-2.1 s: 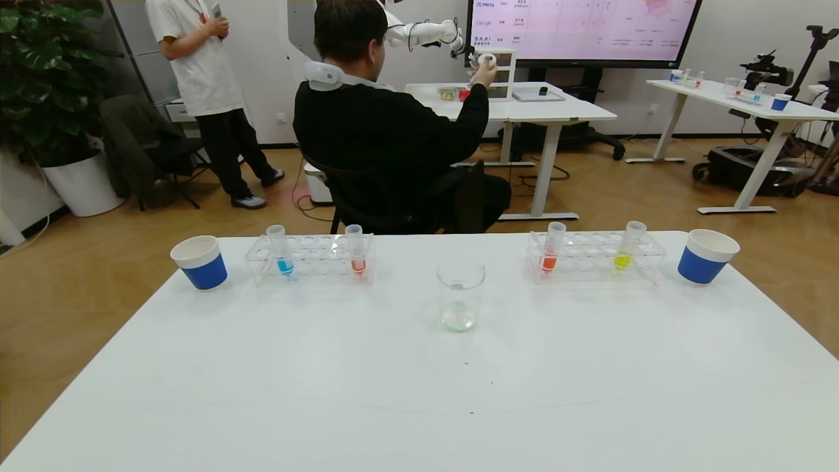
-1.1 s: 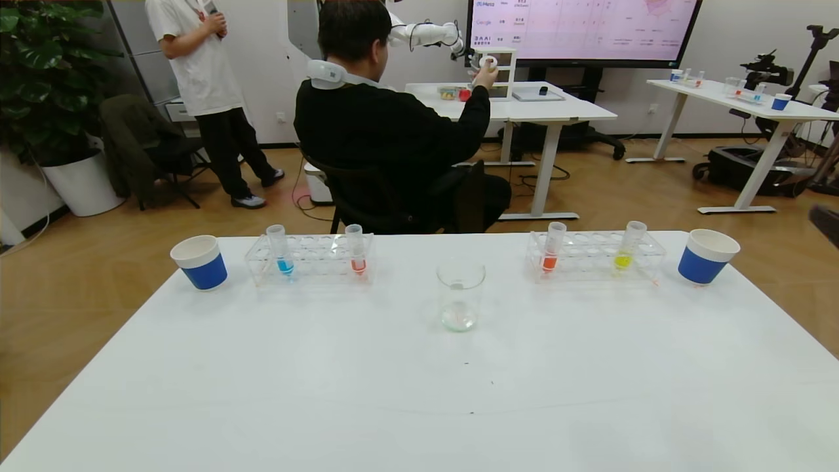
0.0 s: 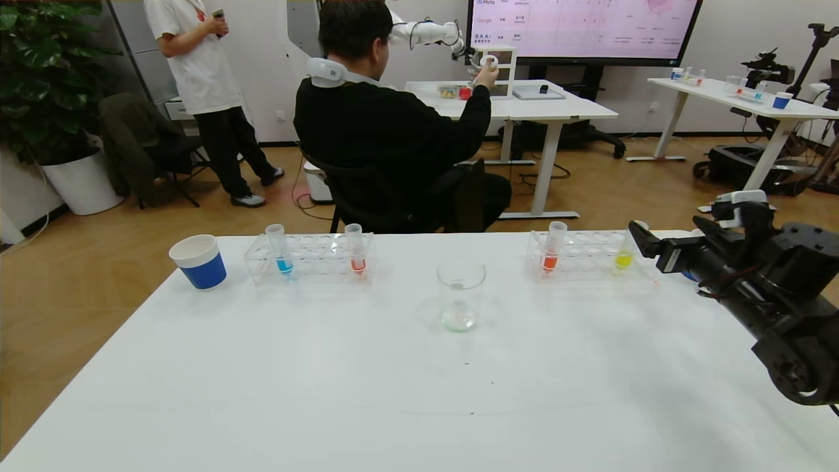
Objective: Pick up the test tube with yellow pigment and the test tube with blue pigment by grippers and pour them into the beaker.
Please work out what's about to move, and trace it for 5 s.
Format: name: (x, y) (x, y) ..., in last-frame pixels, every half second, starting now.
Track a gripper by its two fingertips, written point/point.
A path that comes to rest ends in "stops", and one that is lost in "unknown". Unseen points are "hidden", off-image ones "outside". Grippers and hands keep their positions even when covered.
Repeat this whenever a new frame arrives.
test tube with yellow pigment: (629, 248) (629, 248) (629, 248) (629, 248) (629, 248) (633, 240) (635, 221) (614, 197) (560, 178) (503, 206) (475, 213)
right gripper: (629, 223)/(694, 219) (612, 244)/(669, 242) (603, 235)/(657, 232) (598, 227)/(651, 226) (613, 226)/(644, 229) (621, 219)/(646, 223) (622, 200)/(650, 205) (599, 177)/(629, 183) (540, 161)/(573, 166) (480, 202)/(513, 198) (450, 220)/(465, 199)

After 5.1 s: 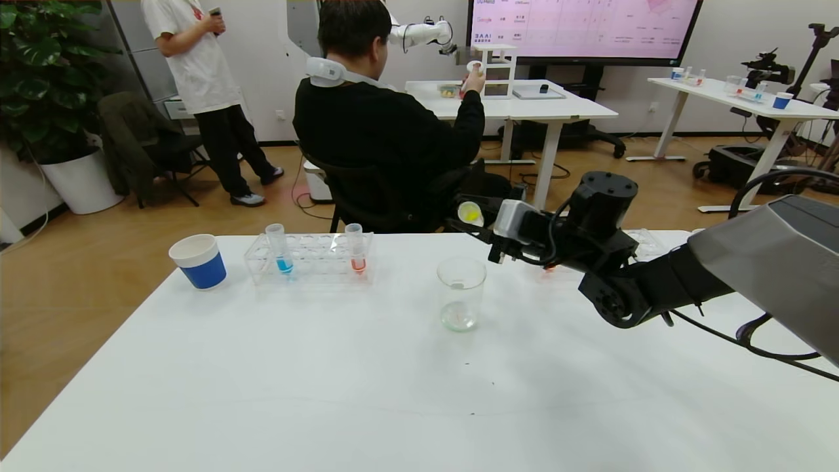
test tube with yellow pigment: (472, 214) (471, 216) (471, 219) (471, 223) (471, 221) (473, 218) (473, 220) (471, 209) (491, 174) (528, 181) (598, 203)
right gripper: (447, 222)/(459, 198) (447, 224)/(454, 202) (449, 229)/(453, 208) (451, 234)/(452, 215) (451, 234)/(452, 215) (452, 231)/(453, 214) (453, 235)/(454, 218) (449, 220)/(451, 200) (467, 172)/(487, 158) (505, 166)/(540, 164) (578, 183)/(613, 181)

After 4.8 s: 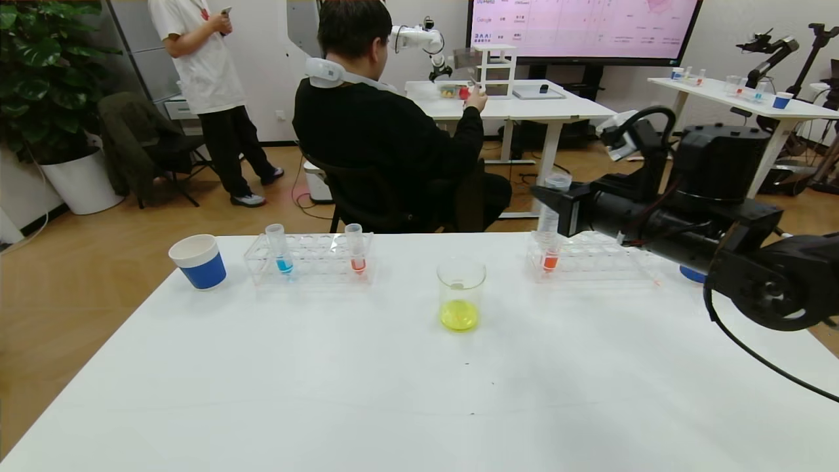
test tube with yellow pigment: (552, 210) (666, 194) (734, 192) (742, 203) (734, 211) (721, 222) (713, 238) (704, 246) stops
right gripper: (532, 190)/(568, 189) (646, 171)/(681, 169) (715, 169)/(748, 167) (725, 180)/(755, 181) (718, 191)/(748, 194) (704, 203)/(733, 206) (696, 219)/(725, 220) (685, 222)/(730, 220) (655, 193)/(717, 189) (616, 151)/(692, 146) (743, 79)/(815, 67)

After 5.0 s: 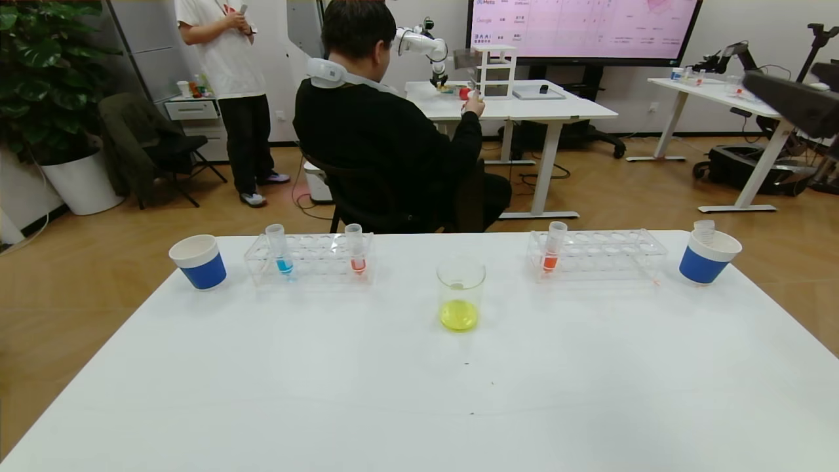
left gripper: outside outside outside outside outside outside outside (152, 185)/(227, 194) (218, 249)/(281, 253) (231, 263)/(291, 265) (237, 235)/(295, 235)

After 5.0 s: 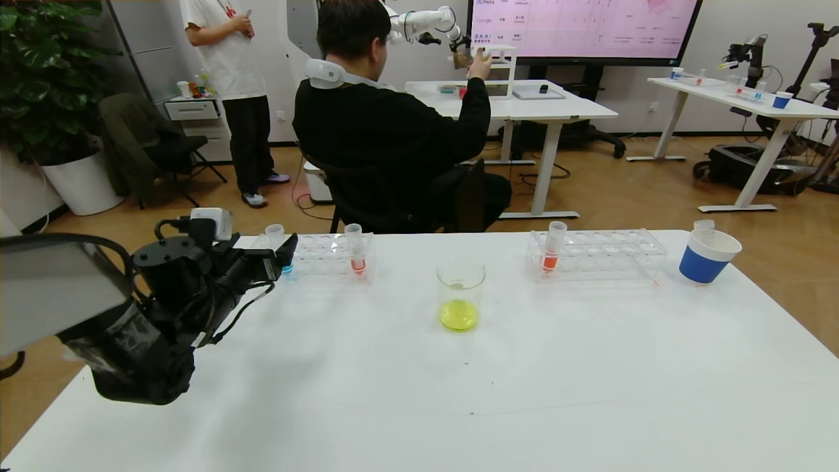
test tube with blue pigment: (281, 252) (281, 252) (281, 252) (281, 252) (279, 249) (274, 227) (295, 195) (351, 179) (415, 197) (427, 210) (438, 222)
left gripper: (237, 235)/(295, 235) (245, 234)/(301, 233) (252, 233)/(305, 231) (262, 233)/(292, 231) (262, 231)/(286, 228) (257, 209)/(282, 206) (280, 177)/(306, 176) (341, 161)/(368, 166) (410, 181)/(434, 195) (428, 196)/(445, 213) (446, 210)/(456, 230)

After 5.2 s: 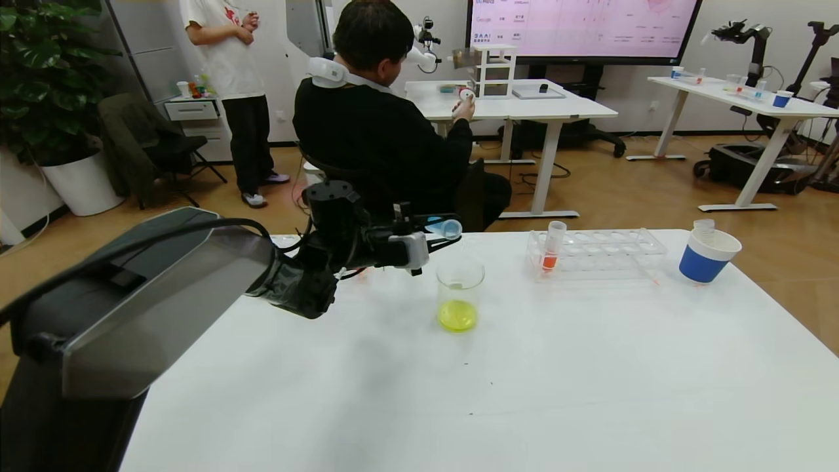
test tube with blue pigment: (443, 227) (444, 231) (446, 234) (445, 230) (445, 225) (448, 227) (449, 227) (439, 201) hidden hidden hidden
left gripper: (454, 216)/(460, 237) (458, 222)/(460, 244) (462, 229)/(459, 251) (463, 227)/(457, 248) (463, 223)/(455, 244) (467, 228)/(458, 248) (469, 229)/(459, 249) (452, 191)/(451, 211) (398, 152)/(416, 163) (315, 138)/(342, 142) (260, 128)/(287, 130)

